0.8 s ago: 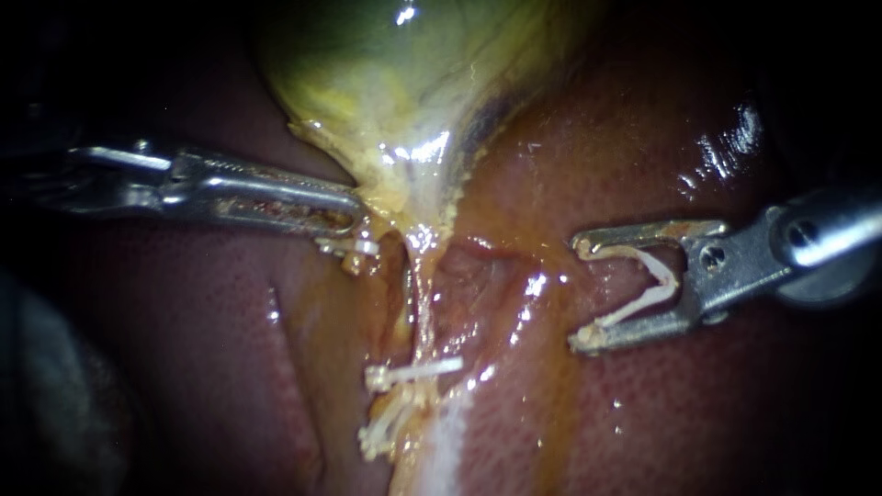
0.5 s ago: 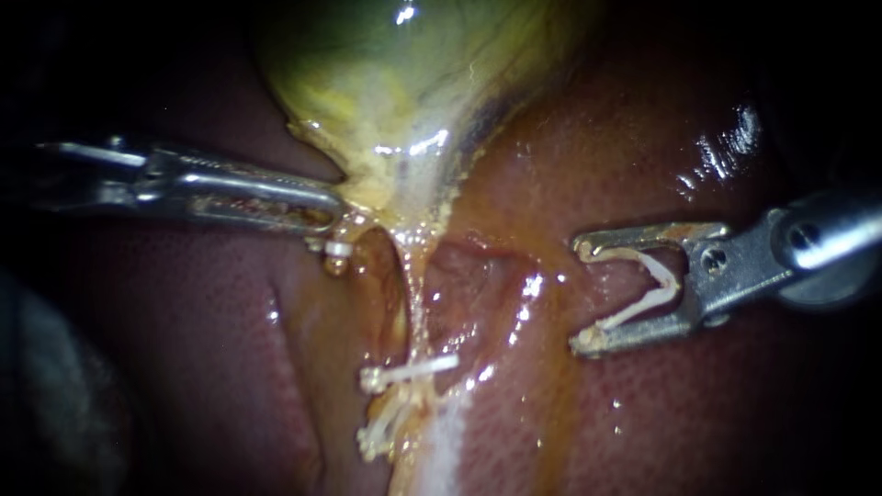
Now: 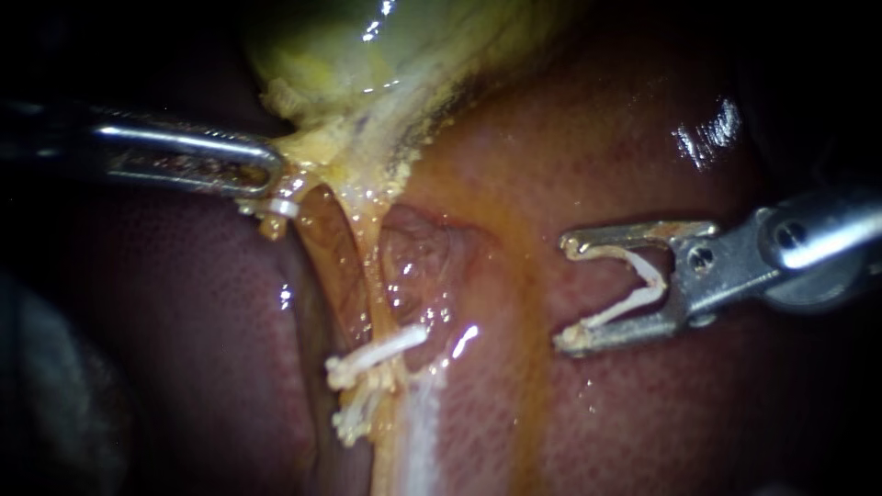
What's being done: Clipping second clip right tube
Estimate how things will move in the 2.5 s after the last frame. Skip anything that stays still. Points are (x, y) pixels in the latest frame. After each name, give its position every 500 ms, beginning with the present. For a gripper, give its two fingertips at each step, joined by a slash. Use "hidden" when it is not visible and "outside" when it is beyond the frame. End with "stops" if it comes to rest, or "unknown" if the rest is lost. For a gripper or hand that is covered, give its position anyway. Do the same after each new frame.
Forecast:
white V-shaped surgical clip: (620, 291) (505, 308) (413, 332) (381, 370) (372, 374) (365, 371)
right gripper: (562, 244)/(557, 343) (452, 269)/(435, 363) (364, 296)/(346, 380) (325, 337)/(313, 424) (313, 353)/(304, 418) (304, 362)/(299, 398)

